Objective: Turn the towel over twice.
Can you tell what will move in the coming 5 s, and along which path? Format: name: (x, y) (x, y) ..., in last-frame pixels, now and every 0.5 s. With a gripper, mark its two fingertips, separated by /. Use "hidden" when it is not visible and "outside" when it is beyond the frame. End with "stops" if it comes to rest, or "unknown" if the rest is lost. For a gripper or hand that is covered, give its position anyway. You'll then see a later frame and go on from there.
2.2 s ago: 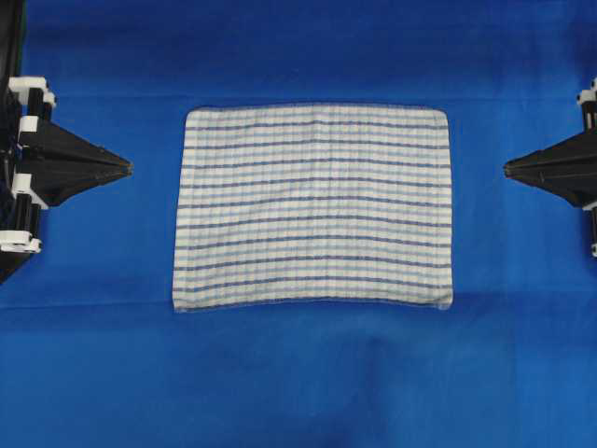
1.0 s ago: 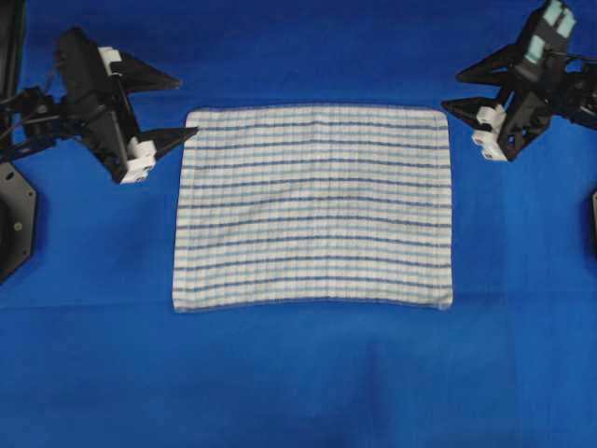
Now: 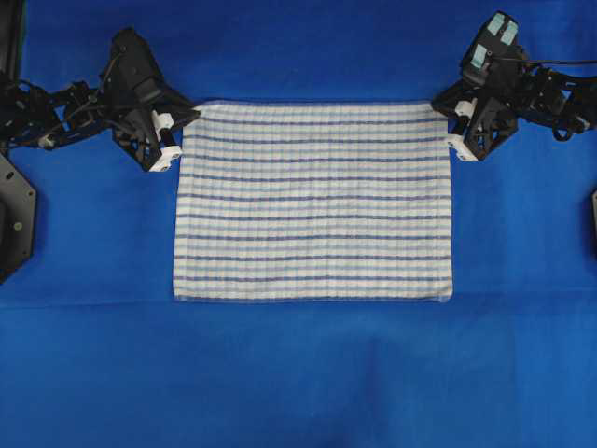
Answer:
blue-striped white towel: (313, 202) (313, 196) (323, 122) (324, 41) (324, 14) (328, 46) (319, 132) (315, 179) (315, 192) stops
robot's left gripper: (197, 92)/(200, 98) (202, 85)/(205, 89) (197, 4)/(201, 9) outside outside outside/(175, 4) (188, 146)/(189, 152) (193, 242)/(192, 249) (201, 262)/(199, 268) (202, 264)/(201, 270) (211, 235)/(198, 299)
robot's right gripper: (434, 113)/(443, 98) (432, 99)/(442, 85) (450, 22)/(463, 6) outside outside (488, 29)/(500, 8) (453, 164)/(457, 144) (442, 260)/(441, 239) (441, 278)/(441, 257) (437, 280)/(438, 260) (434, 294)/(434, 241)

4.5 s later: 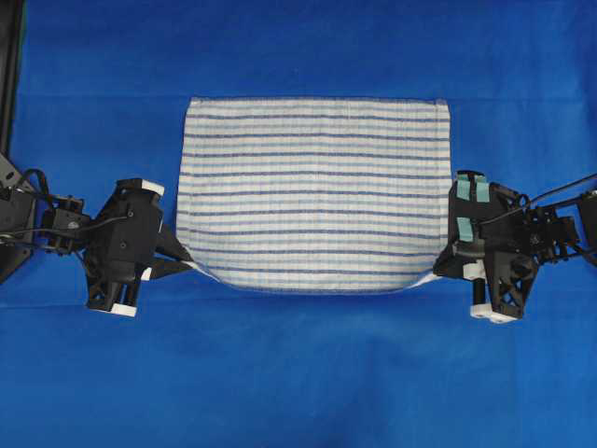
blue-striped white towel: (314, 194) (315, 195) (315, 197) (315, 197) (315, 197) (315, 197) (315, 196) (316, 184) (313, 132) (308, 55) (312, 7)
robot's left gripper: (202, 264)/(201, 270) (211, 235)/(198, 298) (200, 192)/(190, 261) (176, 161)/(170, 231) (186, 87)/(202, 146) (194, 75)/(216, 125) (198, 82)/(217, 120) (206, 103)/(208, 107) (198, 26)/(201, 30) outside outside
robot's right gripper: (437, 280)/(438, 260) (434, 294)/(433, 240) (448, 241)/(447, 181) (454, 209)/(457, 148) (435, 149)/(454, 100) (430, 129)/(453, 88) (428, 128)/(449, 92) (431, 114)/(440, 99) (435, 44)/(447, 28) outside outside

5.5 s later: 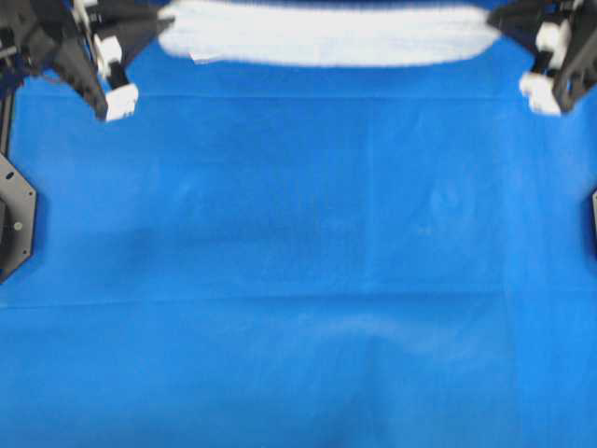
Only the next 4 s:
blue-striped white towel: (326, 35) (317, 118) (313, 167) (310, 190) (307, 206) stops
robot's left gripper: outside/(171, 3) (191, 127)/(192, 133) (202, 236)/(202, 241) (195, 278)/(194, 284) (195, 271)/(189, 293) (204, 264)/(188, 321) (193, 216)/(180, 279) (129, 143)/(124, 212) (96, 147)/(92, 212)
robot's right gripper: (483, 32)/(496, 9) (453, 159)/(459, 138) (437, 243)/(440, 222) (440, 288)/(442, 267) (434, 310)/(437, 267) (436, 314)/(438, 258) (448, 237)/(454, 173) (511, 170)/(525, 101) (541, 173)/(555, 110)

